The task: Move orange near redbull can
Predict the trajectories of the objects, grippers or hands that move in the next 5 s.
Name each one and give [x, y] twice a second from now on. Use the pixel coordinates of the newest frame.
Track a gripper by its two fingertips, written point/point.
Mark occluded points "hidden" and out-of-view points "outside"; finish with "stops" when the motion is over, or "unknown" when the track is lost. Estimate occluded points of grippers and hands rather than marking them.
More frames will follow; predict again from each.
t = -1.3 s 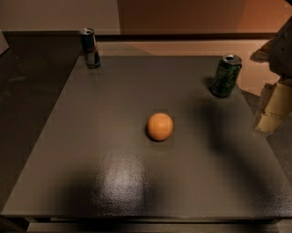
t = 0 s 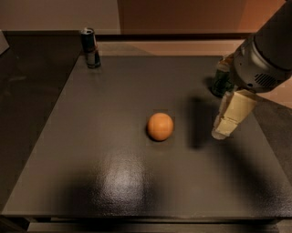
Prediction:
orange: [160, 127] [160, 127] [160, 127] [160, 127] [160, 127] [160, 127] [160, 129] [161, 122] [161, 104] [155, 84] [147, 71]
robot gripper: [218, 137]/[217, 67] [201, 141]/[200, 74] [184, 145]/[183, 81] [171, 149]/[169, 88] [166, 153]/[163, 95] [161, 156]/[156, 102] [156, 147]/[152, 118] [157, 139]/[153, 112] [156, 120]/[154, 94] [149, 96]/[151, 76] [141, 81]/[144, 64]

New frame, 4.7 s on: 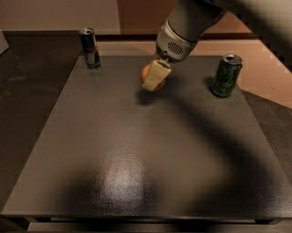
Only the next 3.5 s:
orange: [153, 77] [144, 70] [135, 66] [128, 64] [122, 62] [117, 62] [113, 62] [111, 65]
robot gripper: [147, 89]/[150, 71] [137, 80]/[141, 63] [128, 76]/[132, 61] [121, 71]/[125, 58] [115, 69]/[119, 57] [110, 69]/[115, 56] [106, 68]/[111, 56] [101, 76]/[110, 52]

